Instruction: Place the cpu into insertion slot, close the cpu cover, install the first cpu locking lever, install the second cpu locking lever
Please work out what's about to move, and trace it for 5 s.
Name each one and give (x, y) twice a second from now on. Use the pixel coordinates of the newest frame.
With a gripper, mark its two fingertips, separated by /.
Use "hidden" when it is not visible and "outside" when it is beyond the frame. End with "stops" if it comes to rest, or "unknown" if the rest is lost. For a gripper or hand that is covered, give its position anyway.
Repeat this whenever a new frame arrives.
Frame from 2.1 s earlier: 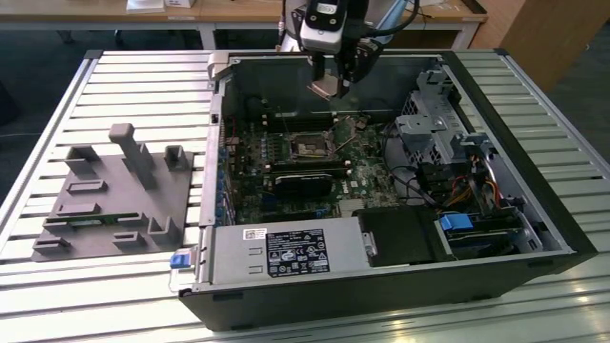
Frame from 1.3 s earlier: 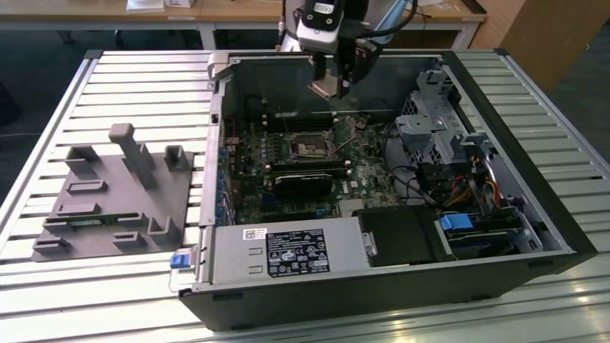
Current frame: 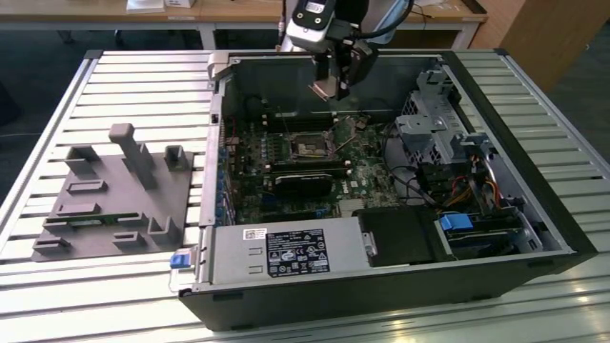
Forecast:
square silver CPU: (327, 88) (327, 88) (327, 89) (326, 91) (326, 92) (326, 93) (326, 96) (325, 100) (325, 104) (324, 107) (323, 110)
gripper: (339, 105)/(322, 89) (339, 107)/(324, 90) (338, 109)/(325, 91) (337, 110)/(326, 92) (337, 111)/(327, 93) (336, 113)/(327, 94) (335, 116)/(327, 97) (334, 119)/(328, 100) (333, 123)/(328, 104) (332, 126)/(327, 107) (331, 129)/(326, 110)

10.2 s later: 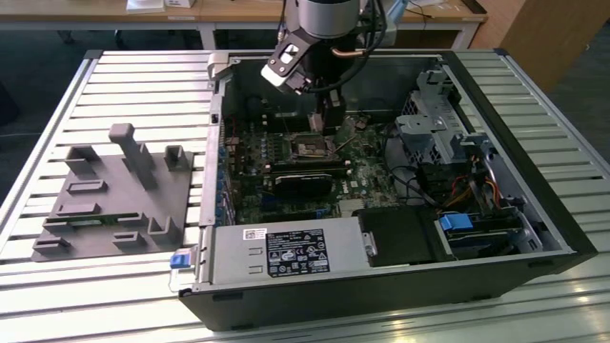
square silver CPU: (320, 122) (319, 124) (318, 127) (317, 129) (317, 130) (317, 130) (317, 132) (316, 135) stops
gripper: (328, 140)/(323, 122) (325, 142)/(321, 124) (324, 145)/(320, 127) (323, 147)/(319, 129) (323, 147)/(319, 129) (323, 148)/(319, 130) (323, 149)/(319, 131) (322, 151)/(318, 133) stops

